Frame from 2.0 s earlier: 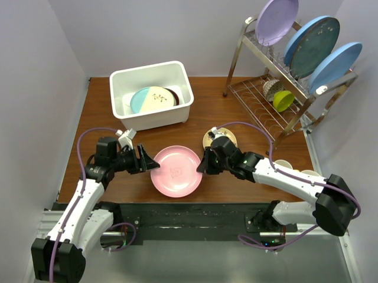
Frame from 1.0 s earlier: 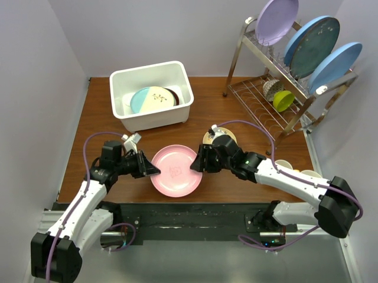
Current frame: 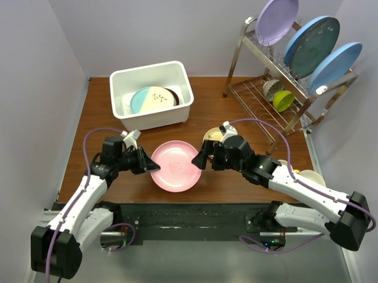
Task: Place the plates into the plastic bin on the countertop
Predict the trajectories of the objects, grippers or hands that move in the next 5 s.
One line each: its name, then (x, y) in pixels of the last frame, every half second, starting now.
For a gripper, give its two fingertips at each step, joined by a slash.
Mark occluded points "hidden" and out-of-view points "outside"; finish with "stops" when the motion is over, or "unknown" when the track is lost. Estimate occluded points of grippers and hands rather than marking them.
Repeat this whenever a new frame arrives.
pink plate: (175, 166) (177, 145) (179, 123) (180, 106) (174, 94) (162, 87) (155, 87) (152, 90) (152, 94) (153, 97) (154, 99)
robot's left gripper: (158, 167)/(159, 167) (159, 148)/(160, 148) (161, 121)/(162, 120) (163, 107)/(164, 107) (159, 95)/(160, 95) (144, 91)/(145, 91) (140, 93)/(141, 92) (137, 97)/(138, 96) (137, 102)/(138, 101) (137, 104)/(139, 103) (135, 109)/(145, 102)

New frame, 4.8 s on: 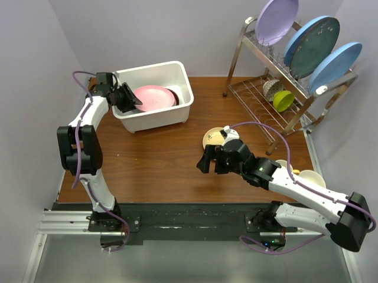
robot's left gripper: (136, 107)/(142, 103) (134, 109)/(146, 101) (126, 91)/(141, 82) (137, 90)/(152, 86) (160, 130)/(175, 127) (178, 145)/(193, 143) (189, 152)/(202, 150) (199, 148)/(208, 146) (202, 148)/(208, 146) (205, 147)/(208, 146) (206, 146)/(206, 146)
robot's right gripper: (198, 165)/(216, 164) (198, 165)/(217, 164) (200, 165)/(218, 164) (204, 164)/(222, 164) (220, 157)/(238, 161) (224, 156)/(242, 161) (228, 160)/(246, 166) (230, 160)/(246, 166) stops

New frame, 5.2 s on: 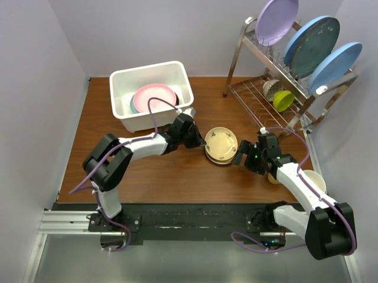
cream floral plate: (221, 144) (220, 144) (220, 150) (219, 152) (218, 153) (219, 151) (217, 152) (214, 150) (205, 128) (189, 108) (176, 96)
robot's left gripper: (205, 143)/(205, 143) (204, 141)/(204, 141) (204, 147)/(204, 147) (205, 149)/(205, 149) (200, 151)/(206, 151) (203, 154)/(208, 154) (205, 155)/(205, 155) (201, 153)/(202, 153) (192, 129)/(192, 129) (177, 114)/(177, 114) (164, 101)/(164, 101)
robot's right gripper: (232, 162)/(249, 168) (231, 157)/(247, 164) (230, 156)/(242, 162) (233, 157)/(235, 159) (232, 157)/(232, 157) (232, 155)/(232, 156) (226, 154)/(239, 160) (227, 155)/(241, 161) stops

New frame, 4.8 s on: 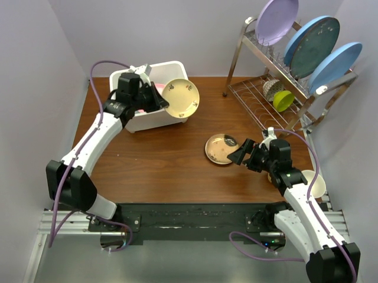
cream floral plate: (180, 98) (168, 93) (158, 89) (158, 91) (155, 95) (156, 97) stops
robot's left gripper: (168, 104)/(168, 104) (156, 98)/(156, 98) (149, 97)/(149, 97) (149, 99)/(149, 99) (147, 104)/(147, 104) (146, 103)/(147, 102) (143, 107)/(151, 97) (139, 100)/(149, 89) (144, 85)/(158, 77) (170, 110)/(185, 107) (181, 134)/(197, 133)
robot's right gripper: (228, 156)/(242, 161) (228, 156)/(242, 161) (228, 156)/(242, 162) (228, 157)/(242, 162) (228, 158)/(242, 163) (227, 158)/(242, 164) (227, 158)/(241, 164) (227, 158)/(241, 164) (227, 158)/(241, 164) (228, 159)/(242, 165) (234, 160)/(241, 164)

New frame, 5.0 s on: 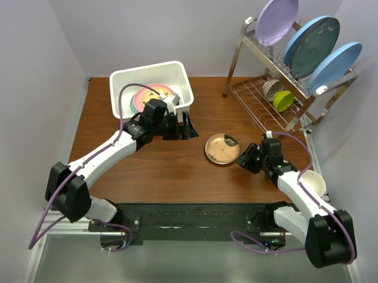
clear glass plate: (222, 149) (222, 148) (222, 147) (223, 145) (223, 143) (221, 142) (217, 142) (212, 144) (212, 145) (213, 146) (212, 141)
robot's left gripper: (182, 136)/(197, 135) (180, 137)/(195, 137) (178, 142)/(194, 141) (176, 149)/(192, 148) (180, 149)/(195, 148) (187, 147)/(200, 146) (190, 149)/(203, 147) (196, 149)/(205, 148) (201, 147)/(201, 147) (200, 149)/(200, 149) (200, 144)/(200, 144)
robot's right gripper: (235, 161)/(241, 164) (235, 158)/(239, 160) (236, 156)/(236, 156) (237, 151)/(237, 151) (238, 150)/(239, 150) (237, 149)/(237, 149) (233, 148)/(233, 148) (228, 150)/(228, 150) (227, 152)/(229, 153) (222, 151)/(234, 158) (222, 152)/(235, 158)

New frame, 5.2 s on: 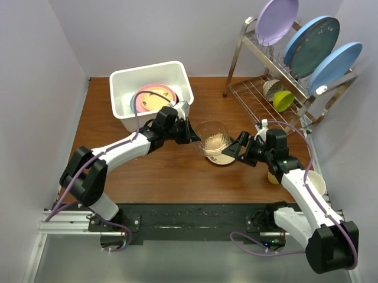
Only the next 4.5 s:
clear glass plate: (212, 139) (202, 120) (192, 105) (182, 94) (166, 87) (156, 87) (154, 93) (155, 95) stops
robot's left gripper: (199, 139)/(199, 139) (190, 120)/(190, 120) (182, 107)/(182, 107) (169, 98)/(169, 98) (156, 93)/(156, 93) (146, 93)/(146, 93) (144, 100)/(144, 100) (141, 106)/(148, 100) (140, 104)/(150, 97) (135, 84)/(148, 78)
robot's right gripper: (222, 151)/(235, 158) (223, 151)/(235, 157) (223, 151)/(235, 157) (223, 152)/(235, 158) (222, 153)/(235, 159) (222, 154)/(235, 160) (222, 156)/(235, 161) (223, 157)/(236, 163) (225, 159)/(239, 165) (229, 159)/(244, 165)

